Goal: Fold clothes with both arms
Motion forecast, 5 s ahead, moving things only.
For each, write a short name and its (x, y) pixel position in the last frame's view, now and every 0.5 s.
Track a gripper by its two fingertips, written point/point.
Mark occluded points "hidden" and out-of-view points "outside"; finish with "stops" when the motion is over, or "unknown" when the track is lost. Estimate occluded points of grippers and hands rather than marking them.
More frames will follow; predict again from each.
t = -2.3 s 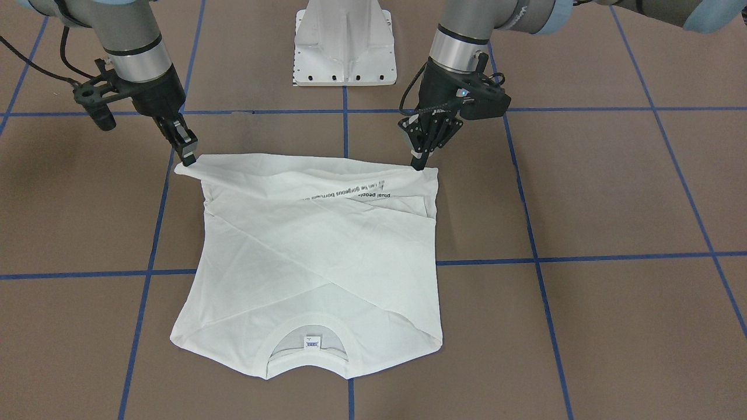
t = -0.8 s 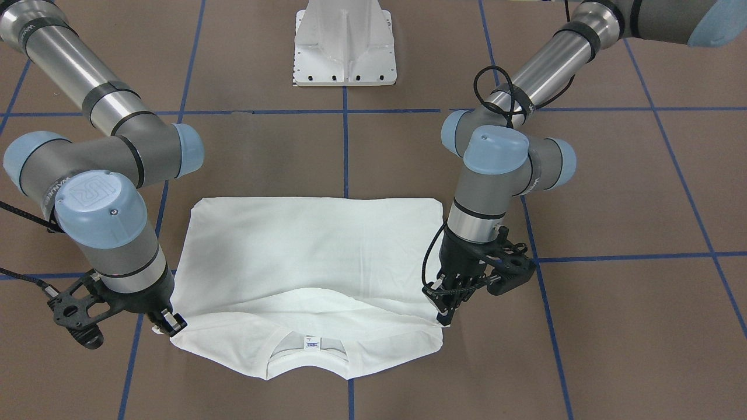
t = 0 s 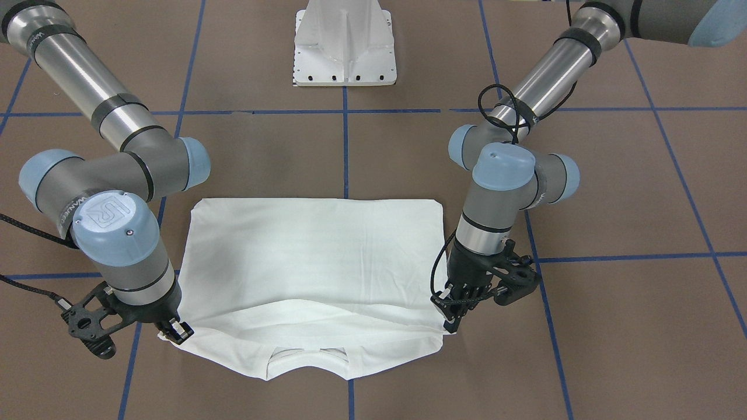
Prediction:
white t-shirt: (312, 282) (312, 283) (312, 284) (312, 284) (312, 284) (311, 282) (309, 280) (308, 277) (297, 244) (279, 189) (271, 164)
robot's left gripper: (450, 330)/(450, 330) (462, 330)/(454, 333) (483, 329)/(468, 335) (487, 326)/(472, 331) (485, 324)/(469, 329) (486, 323)/(470, 328) (489, 322)/(473, 327) (487, 321)/(471, 326) (479, 315)/(463, 319) (455, 273)/(438, 275) (422, 202)/(403, 204)
robot's right gripper: (172, 334)/(171, 333) (176, 338)/(168, 331) (178, 299)/(149, 270) (195, 237)/(172, 210) (205, 229)/(184, 204) (208, 225)/(190, 204) (203, 218)/(198, 211) (202, 209)/(202, 209) (207, 151)/(207, 151) (241, 71)/(241, 71) (251, 49)/(246, 45)

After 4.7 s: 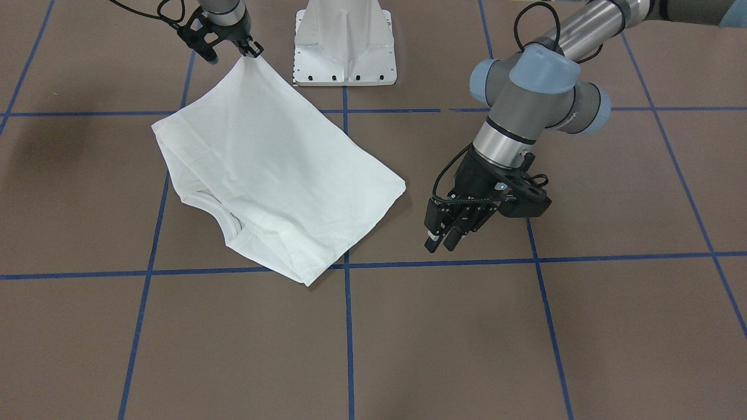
white t-shirt: (273, 169) (270, 161) (270, 160) (271, 160) (275, 165) (306, 201) (337, 237) (348, 251) stops
robot's left gripper: (446, 248)/(428, 249) (413, 184)/(394, 188) (398, 156)/(376, 163) (393, 158)/(375, 165) (395, 168)/(381, 173) (421, 218)/(420, 218) (447, 317)/(446, 317) (455, 353)/(452, 354) (454, 321)/(425, 330) (455, 314)/(426, 322) (454, 313)/(426, 321)
robot's right gripper: (246, 52)/(246, 52) (250, 67)/(239, 57) (234, 139)/(208, 113) (217, 181)/(188, 154) (215, 180)/(185, 154) (220, 176)/(190, 150) (225, 174)/(194, 148) (239, 168)/(208, 145) (274, 153)/(242, 134) (293, 158)/(264, 139) (293, 165)/(269, 148)

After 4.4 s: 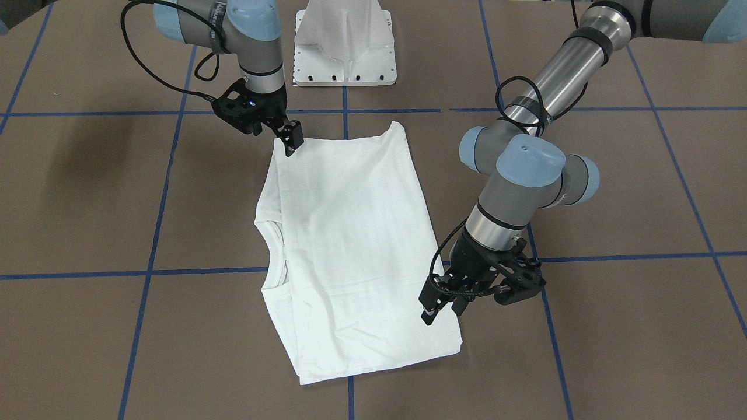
white t-shirt: (351, 257) (350, 255) (348, 254) (345, 248) (341, 239) (336, 230) (333, 224) (332, 221) (331, 217) (330, 214) (322, 180)
robot's left gripper: (455, 314)/(426, 322) (454, 314)/(426, 321) (454, 313)/(426, 321) (454, 313)/(425, 321) (447, 282)/(421, 288) (421, 179)/(400, 183) (397, 116)/(377, 124) (398, 108)/(379, 117) (395, 110)/(382, 116) (386, 109)/(386, 109) (384, 75)/(383, 75)
robot's right gripper: (289, 155)/(259, 136) (295, 165)/(269, 147) (286, 161)/(275, 153) (280, 156)/(278, 154) (276, 145)/(275, 144) (275, 126)/(273, 124) (277, 118)/(275, 117) (278, 117)/(276, 115) (278, 116)/(276, 115) (280, 112)/(278, 110) (276, 78)/(274, 76)

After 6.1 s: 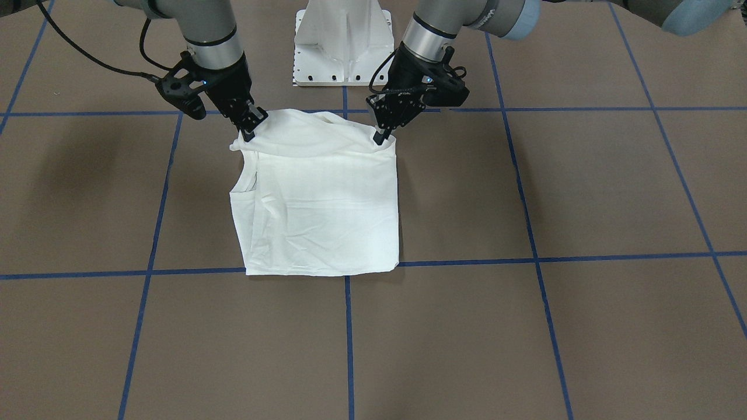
white t-shirt: (317, 196) (317, 213) (318, 224) stops
robot's left gripper: (378, 144)/(378, 144) (385, 212)/(385, 212) (398, 236)/(397, 236) (437, 251)/(409, 255) (500, 248)/(460, 245) (644, 221)/(598, 207) (742, 189)/(692, 174) outside/(721, 150) outside/(732, 125) outside outside
robot's right gripper: (249, 139)/(247, 138) (245, 196)/(243, 195) (252, 235)/(248, 233) (222, 272)/(188, 255) (136, 288)/(93, 270) outside outside outside outside outside outside

